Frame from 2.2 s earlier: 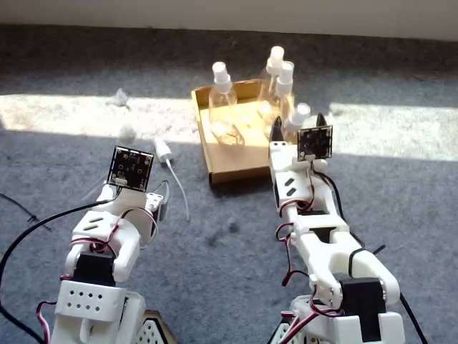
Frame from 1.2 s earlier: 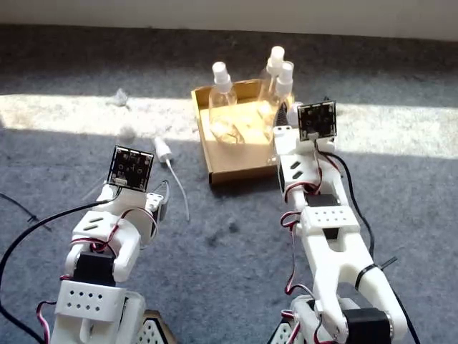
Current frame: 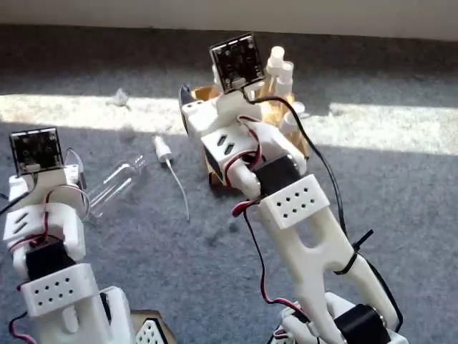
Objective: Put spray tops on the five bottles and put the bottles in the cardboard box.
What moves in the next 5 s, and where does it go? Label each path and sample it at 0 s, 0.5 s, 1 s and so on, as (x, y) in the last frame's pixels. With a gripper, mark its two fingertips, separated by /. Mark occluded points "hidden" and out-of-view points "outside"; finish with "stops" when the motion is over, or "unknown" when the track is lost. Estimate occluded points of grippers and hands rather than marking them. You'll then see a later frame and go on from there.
clear plastic bottle: (114, 188) (114, 188) (114, 188) (113, 190) (129, 214) (157, 251) (195, 246) (233, 242) (263, 238) stops
left gripper: (34, 152)/(70, 149) (66, 154)/(106, 167) (97, 164)/(137, 181) (107, 175)/(136, 188) (134, 198)/(156, 212) (172, 231)/(193, 247) (207, 225)/(228, 241) (241, 219)/(263, 234) (259, 201)/(288, 216) (169, 165)/(222, 176) (81, 187)/(135, 191)
right gripper: (184, 86)/(229, 72) (237, 197)/(271, 183) (285, 230)/(318, 221) (293, 237)/(326, 230) (310, 242)/(342, 238) (337, 249)/(369, 252) (342, 251)/(373, 255) (347, 252)/(378, 258) (350, 254)/(381, 261) (325, 239)/(359, 246) (282, 211)/(320, 221)

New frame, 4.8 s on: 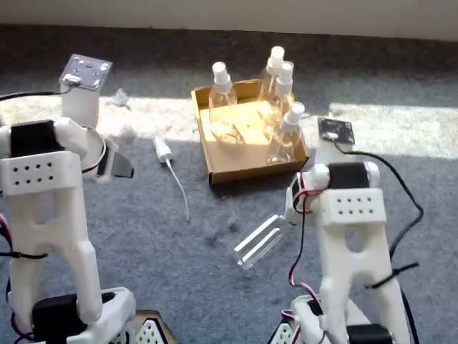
clear plastic bottle: (263, 238) (263, 238) (263, 238) (263, 238) (263, 237) (268, 235) (274, 234) (277, 234) (277, 234) (279, 243) (336, 231)
left gripper: (77, 171)/(133, 174) (86, 211)/(137, 217) (90, 215)/(140, 220) (91, 216)/(141, 221) (92, 217)/(142, 222) (92, 217)/(142, 223) (92, 217)/(142, 223) (92, 217)/(142, 222) (92, 214)/(141, 219) stops
right gripper: (292, 213)/(331, 221) (267, 209)/(303, 221) (269, 213)/(299, 229) (274, 213)/(298, 228) (280, 211)/(297, 224) (294, 208)/(307, 219) (341, 198)/(358, 212) (333, 195)/(362, 211) (277, 207)/(316, 221) (269, 229)/(301, 236) (325, 217)/(354, 232)

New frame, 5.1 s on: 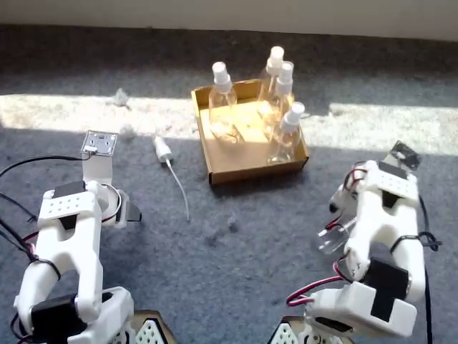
clear plastic bottle: (348, 229) hidden hidden hidden hidden (389, 232) (389, 234) (389, 234) hidden hidden hidden
right gripper: (336, 214)/(365, 231) (359, 201)/(396, 214) (364, 219)/(397, 232) (361, 215)/(396, 228) (360, 214)/(396, 229) (353, 211)/(393, 224) (348, 214)/(389, 226) (350, 213)/(391, 225) (359, 210)/(396, 223) (363, 210)/(397, 224) (367, 214)/(394, 224)

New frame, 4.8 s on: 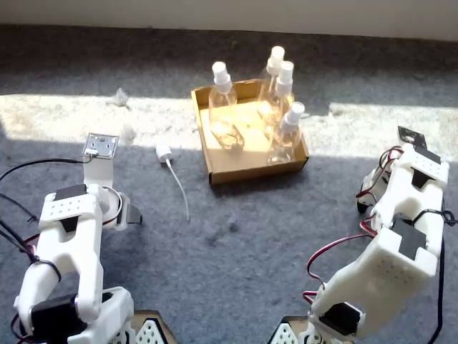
clear plastic bottle: hidden hidden hidden hidden hidden hidden hidden (286, 203) (264, 197) (249, 200) (246, 201)
white spray top with tube: (170, 168) (170, 168) (170, 168) (170, 168) (170, 168) (167, 173) (163, 177) (158, 167) (150, 137) (153, 104) (198, 102)
left gripper: (92, 216)/(142, 221) (92, 216)/(142, 221) (92, 216)/(142, 221) (97, 206)/(147, 212) (114, 130)/(165, 128) (127, 140)/(165, 137) (140, 150)/(165, 147) (145, 141)/(163, 139) (137, 105)/(160, 104) (142, 71)/(165, 66) (188, 70)/(211, 68)
right gripper: (363, 214)/(391, 224) (374, 215)/(398, 226) (382, 183)/(406, 192) (361, 171)/(387, 173) (299, 173)/(327, 169) (292, 179)/(319, 174) (285, 185)/(311, 178) (270, 186)/(295, 177) (242, 180)/(267, 168) (225, 184)/(248, 170) (219, 184)/(241, 170)

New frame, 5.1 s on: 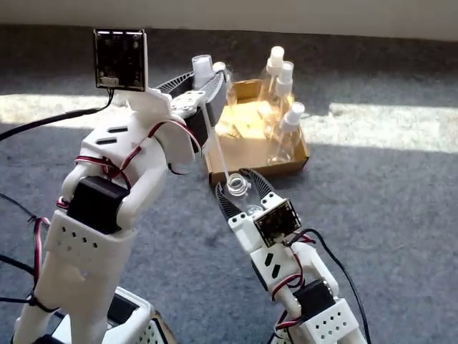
white spray top with tube: (209, 104) (220, 105) (230, 106) (241, 109) (235, 137) (234, 170) (236, 183) (238, 188) (240, 191) (245, 185) (243, 183)
left gripper: (200, 71)/(223, 71) (212, 70)/(235, 72) (224, 70)/(248, 73) (236, 74)/(258, 78) (229, 109)/(251, 114) (225, 147)/(248, 153) (226, 162)/(250, 169) (229, 168)/(251, 176) (230, 172)/(253, 179) (234, 172)/(261, 189) (215, 151)/(252, 169)
right gripper: (218, 183)/(240, 169) (219, 183)/(241, 169) (219, 183)/(241, 169) (220, 184)/(242, 170) (220, 186)/(242, 171) (223, 191)/(244, 176) (224, 193)/(245, 178) (224, 193)/(246, 178) (225, 192)/(247, 177) (224, 188)/(249, 175) (223, 188)/(248, 174)

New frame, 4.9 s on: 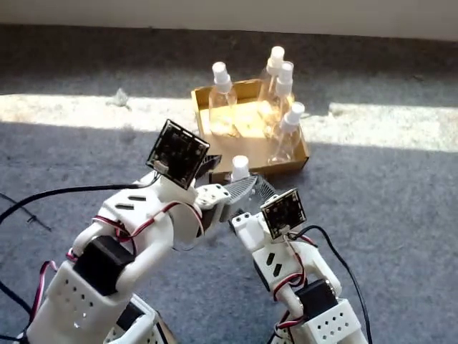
clear plastic bottle: (248, 207) (248, 207) (248, 207) (248, 183) (248, 143) (236, 141) (216, 164) (209, 177) (213, 171) (220, 150) (224, 144)
white spray top with tube: (243, 183) (243, 183) (243, 184) (243, 158) (245, 115) (234, 111) (216, 132) (211, 147) (217, 145) (224, 124) (227, 120)
left gripper: (220, 157)/(257, 177) (195, 126)/(234, 139) (193, 134)/(232, 150) (172, 151)/(210, 164) (139, 174)/(173, 179) (133, 180)/(172, 188) (147, 176)/(196, 193) (156, 176)/(208, 196) (158, 177)/(210, 197) (158, 177)/(209, 197) (132, 174)/(186, 187)
right gripper: (223, 188)/(248, 174) (223, 188)/(248, 174) (223, 188)/(248, 174) (224, 160)/(250, 147) (224, 113)/(253, 101) (214, 109)/(243, 100) (196, 134)/(224, 127) (192, 146)/(220, 140) (197, 139)/(228, 132) (205, 114)/(235, 110) (210, 109)/(237, 106)

